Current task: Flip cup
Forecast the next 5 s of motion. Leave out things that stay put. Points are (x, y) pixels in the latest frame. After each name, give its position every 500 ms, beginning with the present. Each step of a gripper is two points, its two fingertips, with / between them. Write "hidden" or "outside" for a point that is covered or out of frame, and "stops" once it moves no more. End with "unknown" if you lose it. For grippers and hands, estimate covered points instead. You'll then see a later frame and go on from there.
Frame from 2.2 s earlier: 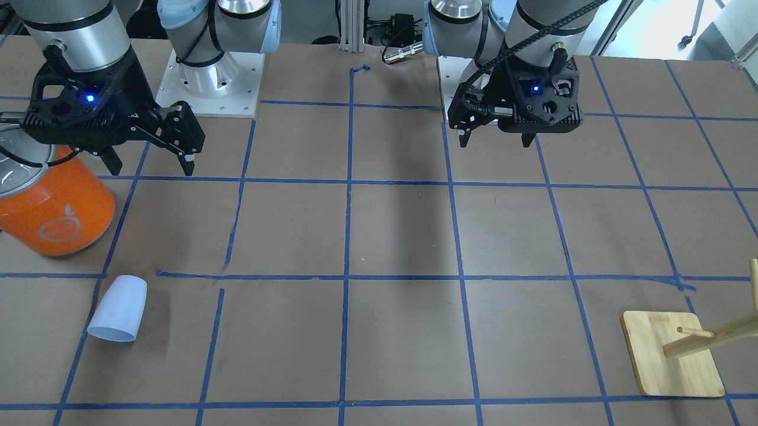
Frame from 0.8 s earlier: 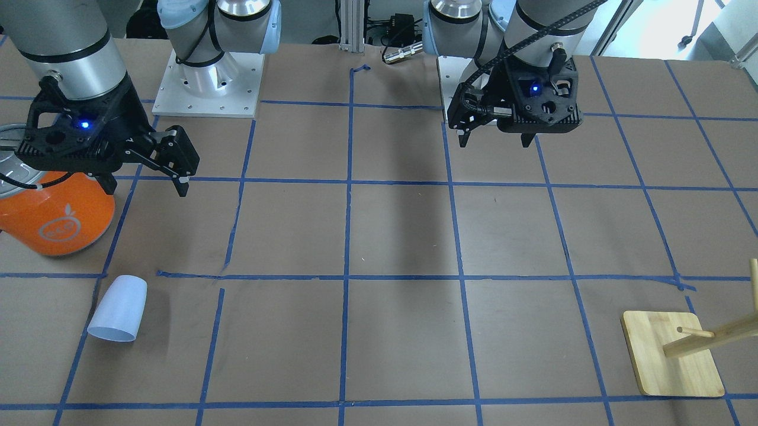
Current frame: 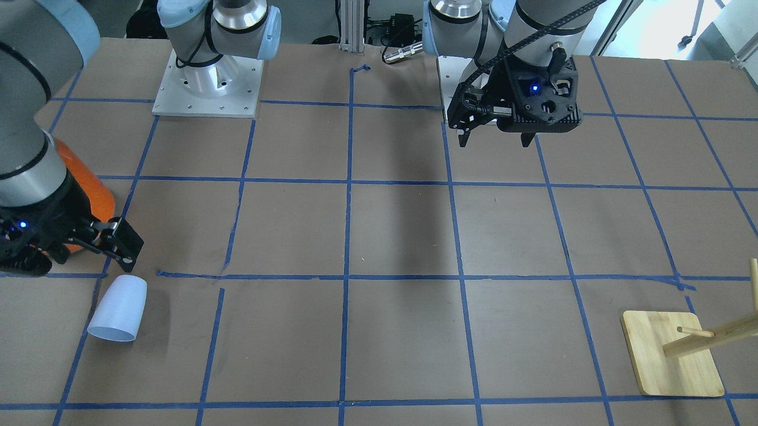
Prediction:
robot's right gripper: (129, 264)/(68, 256) (129, 319)/(73, 315) (128, 325)/(75, 320) (139, 319)/(89, 316) (139, 321)/(89, 319) (136, 322)/(87, 320) (134, 327)/(85, 324) (136, 331)/(89, 327) (137, 330)/(95, 325) (131, 329)/(104, 326) (126, 321)/(110, 320)

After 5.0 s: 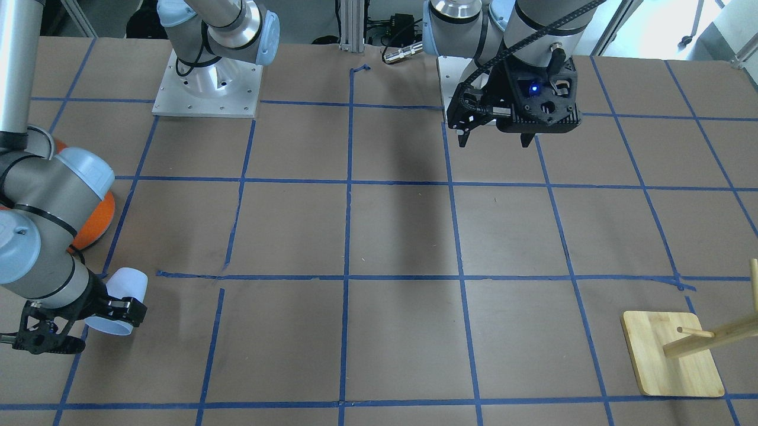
light blue cup: (118, 301) (165, 293) (211, 286) (253, 280) (282, 278) (311, 276) (337, 275) (349, 275) (360, 275) (364, 275) (367, 275)
robot's right gripper: (126, 322)/(109, 320) (145, 307)/(128, 308) (205, 294)/(188, 300) (273, 275)/(260, 287) (320, 265)/(313, 278) (343, 268)/(340, 281) (360, 269)/(362, 282) (376, 271)/(377, 284) (383, 269)/(383, 282) stops

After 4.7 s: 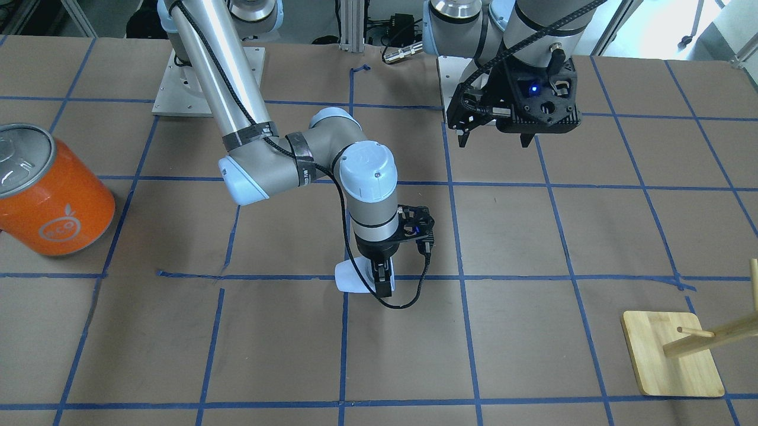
light blue cup: (364, 275) (369, 275) (375, 275) stops
robot's left gripper: (520, 143)/(463, 143) (520, 143)/(463, 143) (520, 143)/(463, 143) (520, 143)/(463, 143) (520, 143)/(463, 143) (522, 146)/(465, 146) (521, 171)/(464, 171) (509, 218)/(455, 218) (473, 253)/(427, 252) (430, 263)/(391, 259) (409, 273)/(378, 267)
robot's right gripper: (383, 269)/(384, 282) (387, 266)/(388, 279) (386, 268)/(387, 280) (391, 265)/(393, 285) (392, 253)/(397, 290) (389, 254)/(393, 292) (374, 250)/(374, 290) (335, 230)/(324, 274) (286, 197)/(255, 240) (249, 149)/(197, 182) (226, 126)/(160, 140)

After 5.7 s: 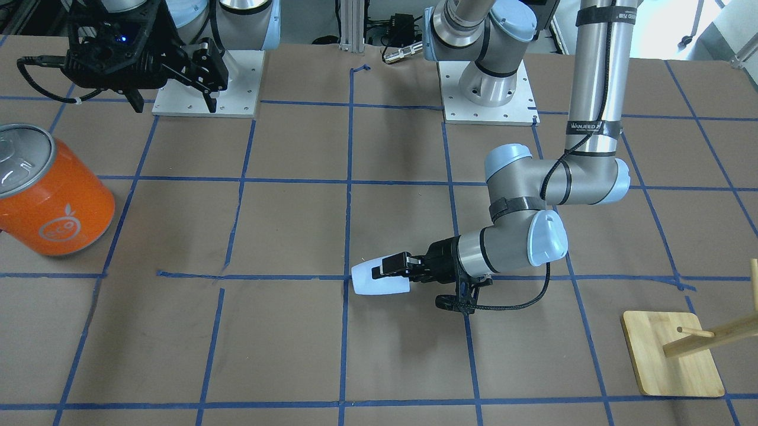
light blue cup: (380, 276) (387, 286) (417, 300) (490, 320) (536, 332) (541, 329) stops
robot's left gripper: (393, 279)/(371, 274) (378, 281)/(375, 281) (405, 302)/(403, 302) (496, 330)/(492, 330) (532, 346)/(529, 346) (537, 347)/(534, 347) (531, 342)/(526, 342) (551, 337)/(512, 338) (558, 275)/(505, 274) (525, 168)/(469, 161) (523, 125)/(466, 118)
robot's right gripper: (212, 109)/(146, 109) (212, 121)/(145, 122) (209, 128)/(142, 128) stops

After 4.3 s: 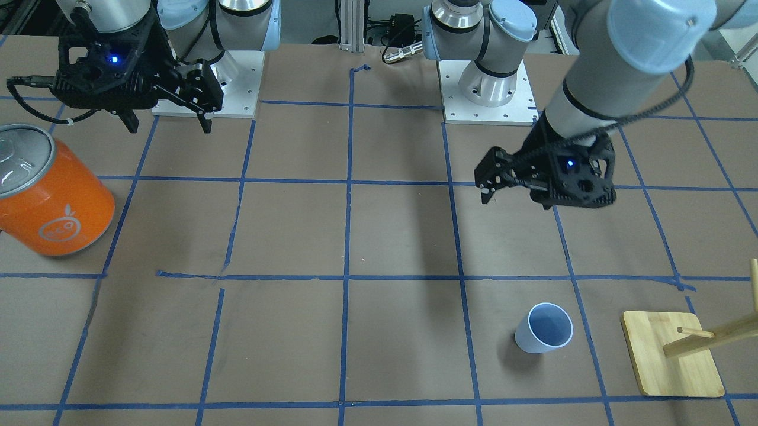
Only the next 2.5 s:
robot's left gripper: (542, 209)/(486, 204) (522, 131)/(465, 123) (531, 126)/(473, 119) (547, 145)/(486, 140) stops

